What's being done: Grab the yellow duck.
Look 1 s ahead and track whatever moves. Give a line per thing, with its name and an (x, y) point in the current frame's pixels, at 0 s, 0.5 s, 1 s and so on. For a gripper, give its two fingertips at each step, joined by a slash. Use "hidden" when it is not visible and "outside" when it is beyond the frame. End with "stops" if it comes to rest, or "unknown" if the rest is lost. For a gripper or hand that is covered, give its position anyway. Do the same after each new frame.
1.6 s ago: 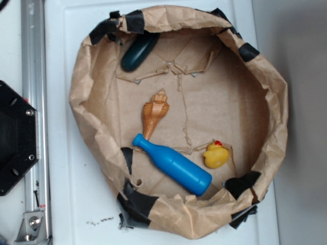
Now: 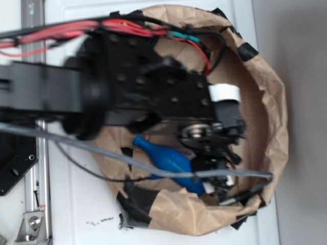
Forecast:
robot's right gripper: (198, 124)/(217, 169) (228, 140)/(243, 183) (203, 138)/(211, 171)

